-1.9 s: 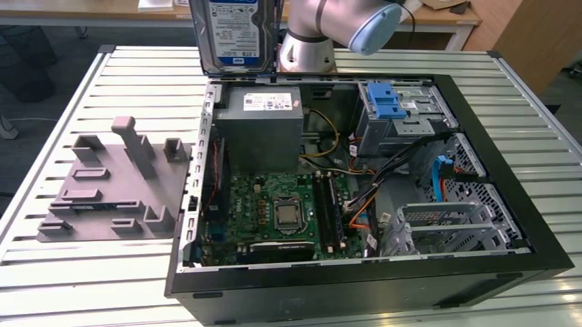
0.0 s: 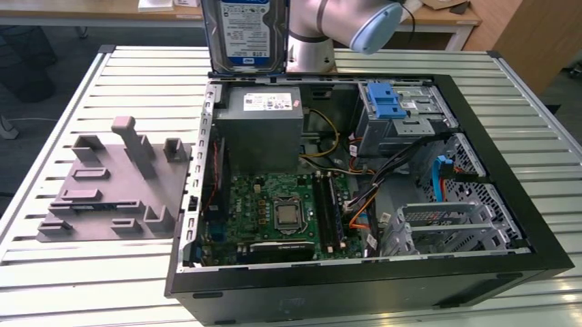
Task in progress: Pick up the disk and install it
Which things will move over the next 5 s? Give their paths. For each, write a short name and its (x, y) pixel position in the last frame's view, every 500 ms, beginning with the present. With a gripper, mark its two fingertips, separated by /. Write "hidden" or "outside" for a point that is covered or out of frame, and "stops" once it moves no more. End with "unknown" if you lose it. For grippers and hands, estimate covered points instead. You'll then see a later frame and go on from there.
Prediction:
hard disk in blue caddy: (246, 22) (251, 23) (252, 27) (253, 34) (257, 35) (262, 37) (270, 39) (279, 42) (287, 44) (292, 47) (295, 50)
gripper: outside/(216, 1) outside/(221, 1) outside/(222, 4) outside/(222, 10) (223, 4)/(221, 14) (230, 4)/(228, 15) (247, 4)/(247, 15) (260, 5)/(260, 16) (261, 9)/(261, 20) (261, 14)/(261, 26) (262, 17)/(261, 29)

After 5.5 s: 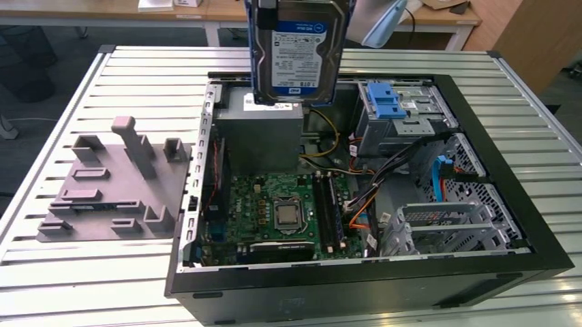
hard disk in blue caddy: (297, 53) (307, 53) (314, 55) (318, 58) (318, 58) (318, 58) stops
gripper: (266, 18)/(266, 30) (278, 18)/(278, 30) (285, 19)/(286, 31) (289, 23)/(289, 35) (289, 23)/(289, 35) (289, 23)/(290, 35) (289, 24)/(290, 36) (289, 25)/(290, 37) (289, 25)/(290, 37) (290, 25)/(291, 38) (294, 25)/(295, 38)

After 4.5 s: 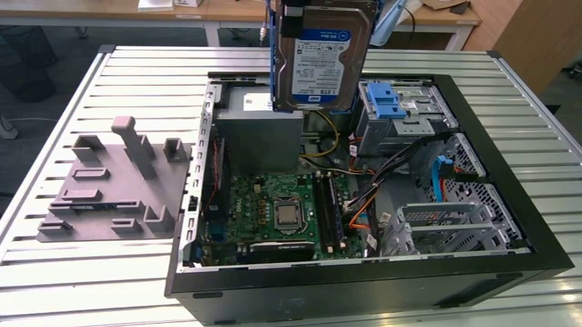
hard disk in blue caddy: (320, 60) (323, 60) (324, 61) (326, 63) (327, 63) (328, 63) (329, 64) (329, 66) (330, 67) stops
gripper: (290, 25)/(291, 38) (294, 25)/(295, 38) (294, 25)/(295, 38) (295, 28)/(296, 41) (295, 29)/(296, 42) (296, 29)/(297, 42) (297, 29)/(298, 42) (297, 29)/(298, 42) (297, 30)/(299, 43) (298, 34)/(299, 47) (298, 34)/(299, 48)

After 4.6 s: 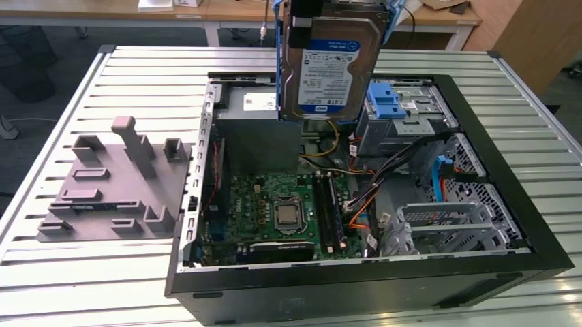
hard disk in blue caddy: (330, 69) (334, 70) (337, 71) (340, 72) (344, 74) (346, 82) (349, 90) (351, 98) (359, 106) (367, 113) (375, 121)
gripper: (298, 34)/(299, 48) (298, 34)/(299, 48) (299, 35)/(301, 48) (310, 35)/(311, 49) (311, 39)/(313, 52) (313, 48)/(315, 62) (315, 56)/(317, 71) (317, 63)/(319, 78) (332, 65)/(335, 81) (340, 70)/(344, 87) (343, 83)/(347, 101)

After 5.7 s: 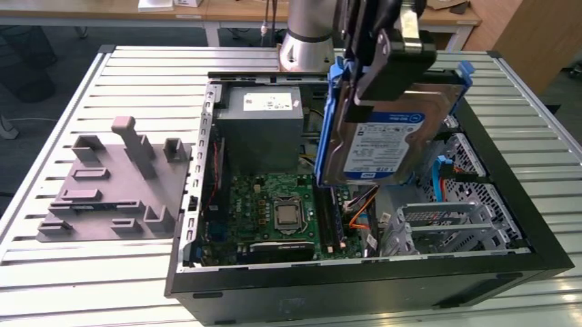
hard disk in blue caddy: (386, 132) (398, 136) (407, 143) (420, 152) (435, 156) (453, 157) (464, 160) (470, 165) (473, 166) (476, 167) (479, 168)
gripper: (349, 99)/(354, 118) (367, 101)/(373, 120) (372, 108)/(378, 128) (380, 120)/(387, 141) (400, 124)/(408, 145) (421, 126)/(430, 147) (435, 129)/(444, 150) (440, 135)/(450, 156) (449, 137)/(459, 158) stops

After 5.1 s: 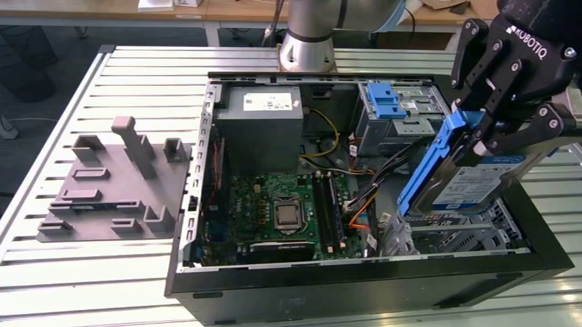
hard disk in blue caddy: (479, 168) (484, 170) (485, 171) (485, 172) (484, 174) (482, 176) (481, 178) (479, 181) stops
gripper: (451, 139)/(463, 160) (457, 141)/(469, 161) (457, 142)/(469, 162) (458, 143)/(470, 164) (458, 145)/(470, 165) (458, 147)/(468, 168) (457, 150)/(467, 170) (456, 152)/(466, 173) stops

